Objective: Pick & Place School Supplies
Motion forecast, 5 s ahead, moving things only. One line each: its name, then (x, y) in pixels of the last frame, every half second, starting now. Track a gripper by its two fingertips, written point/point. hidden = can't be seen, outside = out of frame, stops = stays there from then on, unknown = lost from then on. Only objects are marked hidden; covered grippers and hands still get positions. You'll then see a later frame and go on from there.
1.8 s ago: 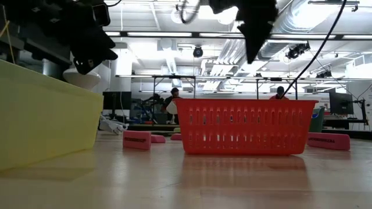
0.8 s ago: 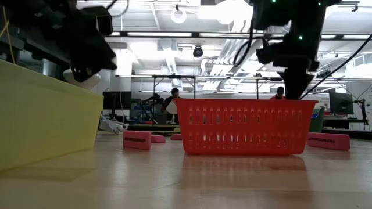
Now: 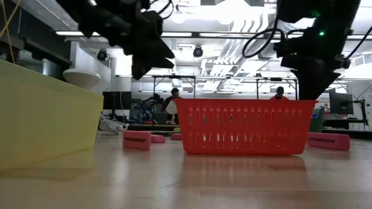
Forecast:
robot's left gripper: (173, 65)/(174, 57) (179, 80)/(180, 73) (197, 77)/(198, 71) (205, 89)/(206, 85) (205, 89)/(206, 85) (205, 89)/(206, 85) (206, 106)/(207, 104) (210, 108)/(211, 106) (215, 108)/(215, 106) (218, 119)/(219, 117) (222, 113)/(225, 109)
robot's right gripper: (303, 105)/(308, 103) (322, 120)/(328, 117) (316, 121)/(322, 120) (308, 118)/(315, 118) (304, 122)/(306, 122) (307, 138)/(307, 138) (300, 136)/(300, 136) (296, 135)/(296, 135) (289, 139)/(289, 139) (286, 138)/(286, 138) (280, 134)/(280, 134)

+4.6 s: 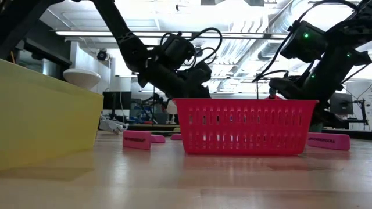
robot's left gripper: (219, 117)/(221, 115) (223, 112)/(226, 107) (220, 115)/(224, 108) (233, 122)/(238, 116) (231, 133)/(236, 127) (231, 134)/(236, 128) (225, 139)/(231, 133) (223, 140)/(229, 135) (219, 143)/(225, 139) (228, 137)/(233, 132) (230, 137)/(235, 131)
robot's right gripper: (284, 136)/(284, 136) (280, 134)/(280, 134) (283, 136)/(283, 136) (288, 138)/(288, 138) (287, 138)/(287, 138) (280, 134)/(280, 134) (280, 134)/(280, 134) (271, 143)/(271, 143) (269, 141)/(269, 141) (264, 138)/(264, 138) (264, 139)/(264, 139)

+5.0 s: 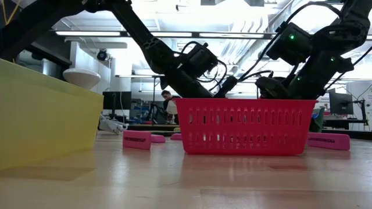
robot's left gripper: (230, 137)/(235, 131) (220, 144)/(226, 139) (218, 145)/(222, 141) (226, 137)/(231, 133) (233, 131)/(236, 126) (234, 128)/(238, 123) (233, 131)/(237, 126) (234, 130)/(238, 125) (235, 129)/(237, 127) (235, 128)/(237, 126) (236, 125)/(238, 123)
robot's right gripper: (264, 139)/(264, 139) (264, 139)/(264, 139) (264, 139)/(264, 139) (264, 139)/(264, 139) (265, 140)/(265, 140) (267, 141)/(267, 141) (267, 141)/(267, 141) (267, 141)/(267, 141) (266, 139)/(266, 139) (269, 134)/(269, 134) (271, 117)/(271, 117)

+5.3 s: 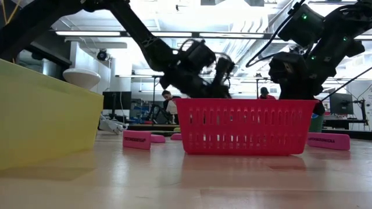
yellow crayon box: hidden (231, 90) (192, 56) (140, 28) (74, 1) (17, 27) hidden hidden hidden hidden hidden
robot's left gripper: (236, 114)/(237, 111) (219, 87)/(220, 85) (181, 54)/(183, 51) (127, 22)/(128, 18) outside outside outside outside outside outside outside
robot's right gripper: (274, 118)/(274, 118) (277, 120)/(277, 120) (277, 120)/(277, 120) (281, 118)/(281, 118) (280, 114)/(280, 114) (282, 109)/(282, 109) (280, 106)/(280, 106) stops

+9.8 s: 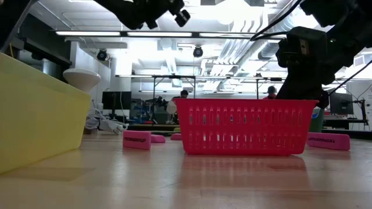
robot's left gripper: outside outside outside (211, 30)/(211, 23) (203, 58)/(205, 54) (199, 63)/(203, 57) (196, 66)/(199, 60) (186, 73)/(189, 67) (161, 86)/(163, 84) (157, 85)/(158, 84) (155, 89)/(155, 85)
robot's right gripper: (275, 104)/(275, 104) (275, 104)/(275, 104) (275, 104)/(275, 104) (279, 104)/(279, 104) (280, 104)/(280, 104) (280, 104)/(280, 104) (280, 104)/(280, 104) (280, 104)/(280, 104) (280, 104)/(280, 104) (278, 101)/(278, 101) (252, 82)/(252, 82)

